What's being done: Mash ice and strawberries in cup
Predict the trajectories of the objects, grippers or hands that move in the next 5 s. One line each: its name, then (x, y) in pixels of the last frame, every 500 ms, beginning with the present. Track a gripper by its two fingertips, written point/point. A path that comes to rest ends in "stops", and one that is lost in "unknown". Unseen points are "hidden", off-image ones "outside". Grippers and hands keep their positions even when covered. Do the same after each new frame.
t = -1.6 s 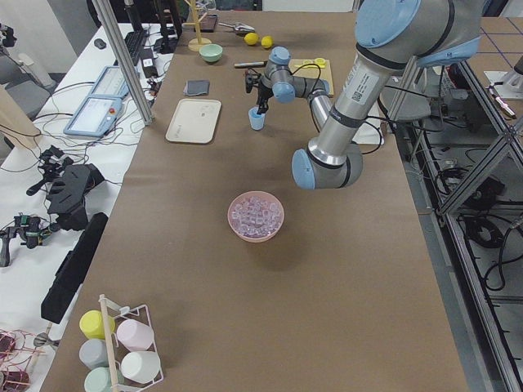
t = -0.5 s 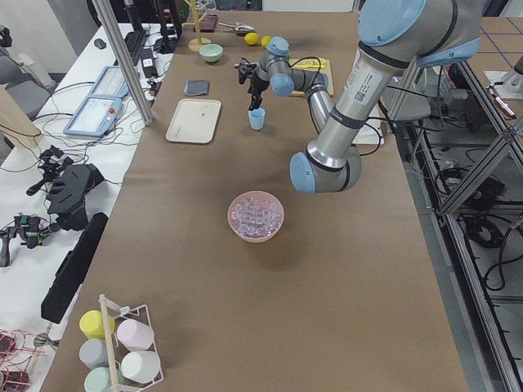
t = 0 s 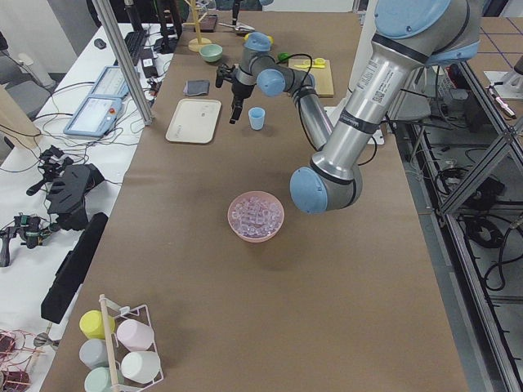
robot's left gripper: (232, 123)/(234, 108) (222, 145)/(226, 130) (221, 146)/(225, 131) (220, 145)/(224, 130) (220, 145)/(224, 128) (220, 146)/(224, 130) (218, 147)/(222, 132) (214, 149)/(218, 134) (212, 150)/(216, 134) stops
robot's right gripper: (235, 25)/(236, 21) (238, 55)/(239, 48) (245, 73)/(244, 66) (247, 76)/(246, 69) (248, 76)/(247, 70) (245, 74)/(245, 71) (232, 78)/(232, 76) (237, 94)/(237, 92) (248, 107)/(248, 105) (252, 111)/(251, 108) (254, 111)/(253, 104)

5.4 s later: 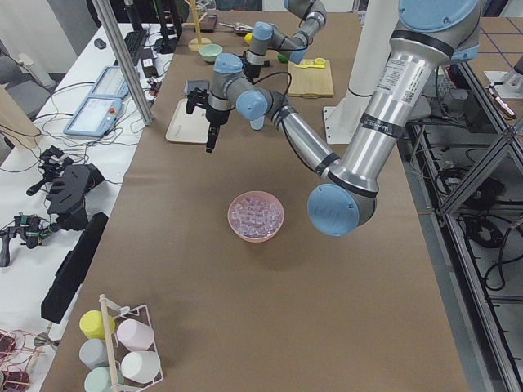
metal muddler with black tip: (252, 65) (252, 65) (252, 65) (252, 65) (252, 65) (252, 65) (252, 65) (249, 57) (244, 46) (241, 46) (238, 47)
robot's left gripper: (209, 152)/(213, 136) (209, 151)/(212, 135) (207, 148)/(212, 132) (207, 148)/(212, 132) (206, 147)/(211, 131) (206, 147)/(211, 131) (206, 147)/(211, 131) (206, 147)/(211, 131) (205, 146)/(210, 130) (201, 147)/(206, 131) (194, 165)/(195, 147)
robot's right gripper: (244, 102)/(244, 93) (228, 69)/(229, 61) (235, 50)/(234, 42) (237, 59)/(236, 50) (239, 65)/(237, 56) (241, 68)/(239, 59) (242, 69)/(241, 64) (240, 66)/(239, 64) (232, 48)/(232, 46) (224, 38)/(224, 35) (223, 43)/(222, 41)

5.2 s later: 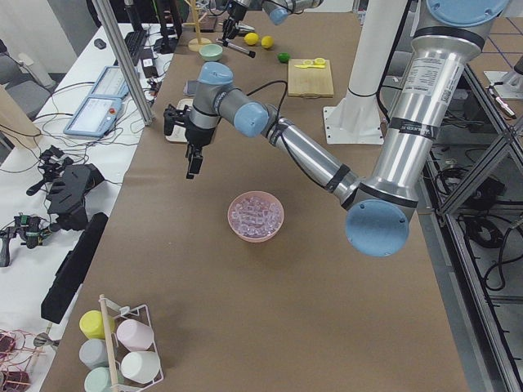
metal muddler with black tip: (236, 47) (246, 59) (255, 71) (253, 78) (249, 82) (240, 83) (238, 86) (243, 91) stops
robot's left gripper: (189, 178)/(189, 159) (191, 209)/(185, 188) (198, 222)/(189, 201) (201, 222)/(191, 200) (202, 224)/(191, 202) (202, 225)/(191, 203) (201, 223)/(190, 202) (199, 224)/(189, 203) (199, 224)/(188, 203) (197, 223)/(187, 201) (195, 221)/(185, 200)
robot's right gripper: (224, 46)/(222, 44) (230, 47)/(227, 46) (247, 61)/(243, 60) (250, 60)/(246, 59) (240, 75)/(236, 74) (228, 71)/(224, 70) (234, 77)/(230, 76) (237, 81)/(234, 80) (238, 84)/(235, 82) (238, 88)/(235, 86) (234, 81)/(231, 79)

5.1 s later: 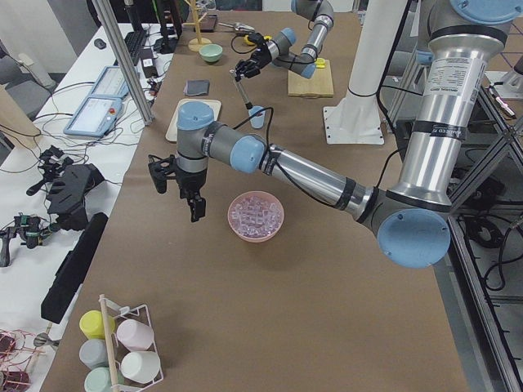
metal muddler with black tip: (241, 90) (244, 93) (247, 96) (243, 87) (237, 75) (236, 64) (237, 54) (238, 46) (246, 53) (250, 58) (251, 60)
robot's left gripper: (195, 221)/(184, 199) (194, 220)/(184, 198) (195, 220)/(184, 198) (195, 218)/(184, 197) (195, 217)/(185, 196) (195, 200)/(186, 177) (192, 186)/(189, 163) (193, 183)/(193, 162) (196, 178)/(198, 159) stops
robot's right gripper: (233, 79)/(230, 77) (233, 76)/(230, 74) (240, 85)/(237, 83) (240, 84)/(237, 82) (230, 63)/(227, 62) (214, 50)/(212, 49) (210, 38)/(210, 36) (227, 50)/(228, 47) (237, 60)/(237, 57) (241, 61)/(241, 58) (242, 63)/(242, 60)

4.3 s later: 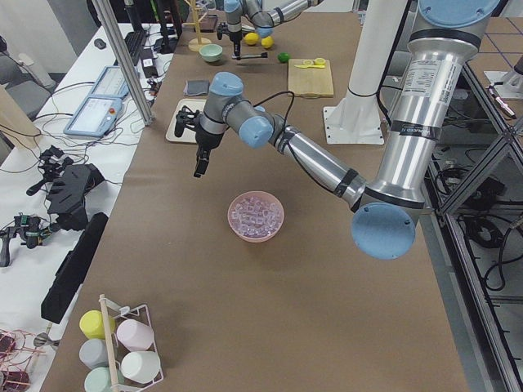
robot's left gripper: (197, 177)/(199, 157) (198, 176)/(201, 157) (198, 176)/(201, 157) (198, 175)/(201, 156) (200, 176)/(207, 158) (202, 210)/(209, 188) (210, 242)/(215, 218) (209, 250)/(214, 224) (210, 259)/(214, 233) stops
robot's right gripper: (239, 61)/(240, 58) (242, 62)/(242, 59) (241, 64)/(242, 58) (234, 51)/(236, 43) (243, 11)/(244, 2) outside (272, 0)/outside stops

